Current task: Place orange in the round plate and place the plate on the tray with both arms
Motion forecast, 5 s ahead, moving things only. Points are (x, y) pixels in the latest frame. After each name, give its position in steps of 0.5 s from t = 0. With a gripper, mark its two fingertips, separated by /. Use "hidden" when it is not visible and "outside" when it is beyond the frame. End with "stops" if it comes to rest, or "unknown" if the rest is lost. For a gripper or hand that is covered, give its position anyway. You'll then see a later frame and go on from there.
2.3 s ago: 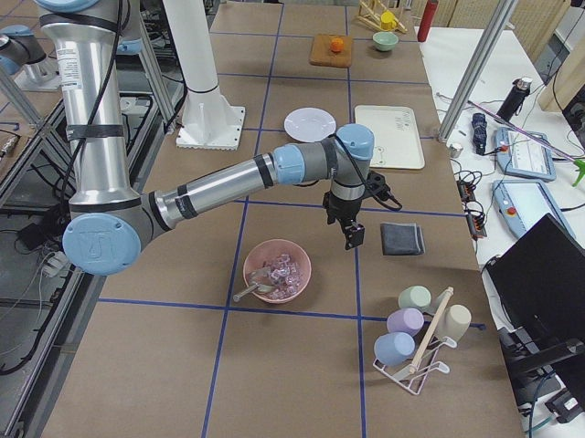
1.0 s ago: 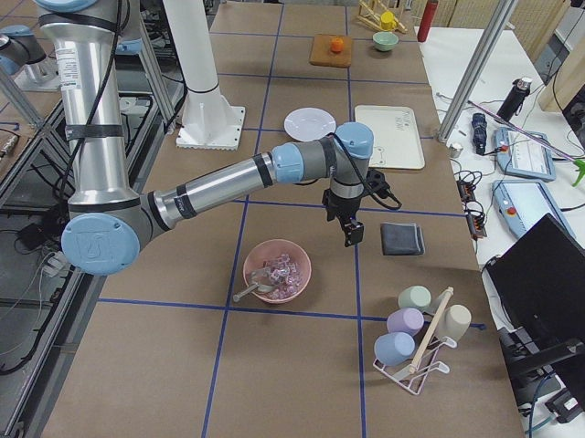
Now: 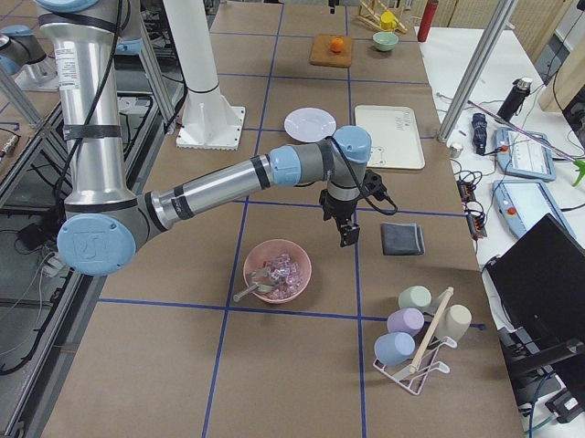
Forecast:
orange: (336, 44) (336, 44) (336, 44) (337, 46) (340, 54) (332, 73) (317, 98) (310, 109) (307, 114) (306, 117) (308, 120)
robot's left gripper: (337, 10)/(333, 17) (343, 30)/(339, 39) (342, 40)/(338, 48) (340, 43)/(338, 49) (343, 46)/(342, 52) (335, 78)/(337, 84) (320, 98)/(322, 105) (307, 109)/(309, 116) (306, 112)/(308, 119) (308, 114)/(310, 122) (309, 109)/(312, 118)

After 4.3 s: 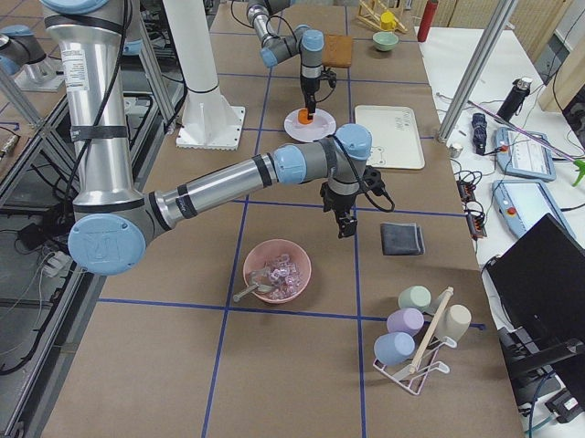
robot's left gripper: (308, 113)/(310, 121) (308, 111)/(311, 121) (310, 101)/(313, 109) (317, 79)/(317, 87) (327, 56)/(322, 65) (327, 38)/(322, 46) stops
robot's right gripper: (327, 212)/(341, 236) (326, 212)/(340, 235) (328, 206)/(341, 230) (328, 183)/(335, 206) (319, 153)/(320, 176) (303, 125)/(300, 147) (304, 121)/(299, 143) (301, 124)/(296, 144) (304, 124)/(298, 144) stops

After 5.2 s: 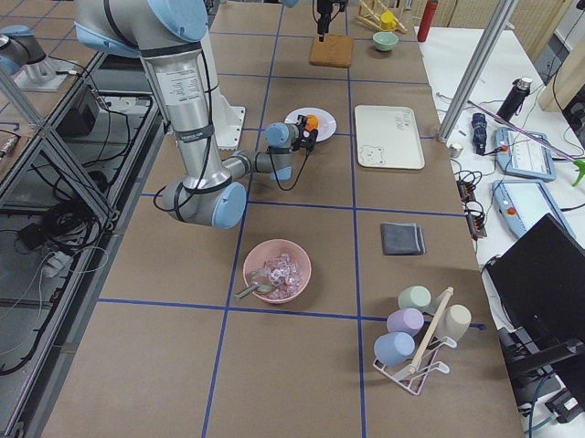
orange: (310, 122) (311, 119) (313, 116) (316, 111) (330, 105) (355, 106) (380, 121) (395, 130) stops
round white plate: (310, 124) (311, 121) (313, 118) (315, 113) (326, 106) (349, 108) (373, 123) (388, 131) stops
robot's right gripper: (307, 125)/(302, 142) (306, 128)/(304, 133) (308, 120)/(306, 125) (308, 120)/(308, 121) (315, 111)/(315, 112) (344, 111)/(343, 112) (370, 120)/(370, 121) (375, 128)/(374, 129) (375, 128)/(373, 131) (363, 117)/(351, 132) (337, 123)/(327, 142)

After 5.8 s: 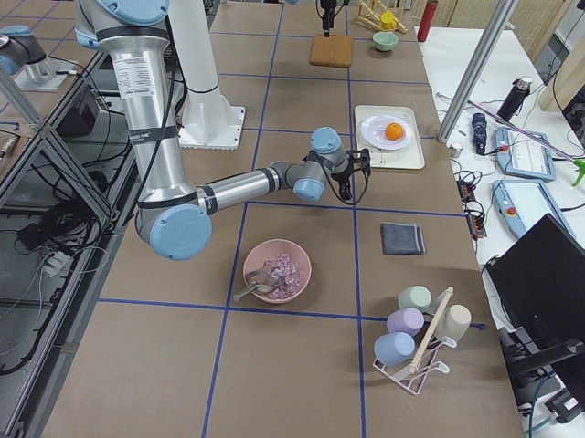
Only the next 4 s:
robot's left gripper: (331, 31)/(327, 39) (332, 30)/(327, 38) (335, 27)/(329, 35) (333, 26)/(328, 35) (334, 26)/(329, 36) (334, 27)/(329, 36) (334, 26)/(329, 35) (336, 20)/(332, 29) (335, 18)/(333, 26)
robot's right gripper: (348, 174)/(349, 196) (358, 212)/(366, 236) (352, 220)/(362, 244) (342, 221)/(351, 246) (340, 219)/(350, 244) (339, 219)/(349, 244) (339, 222)/(348, 247) stops

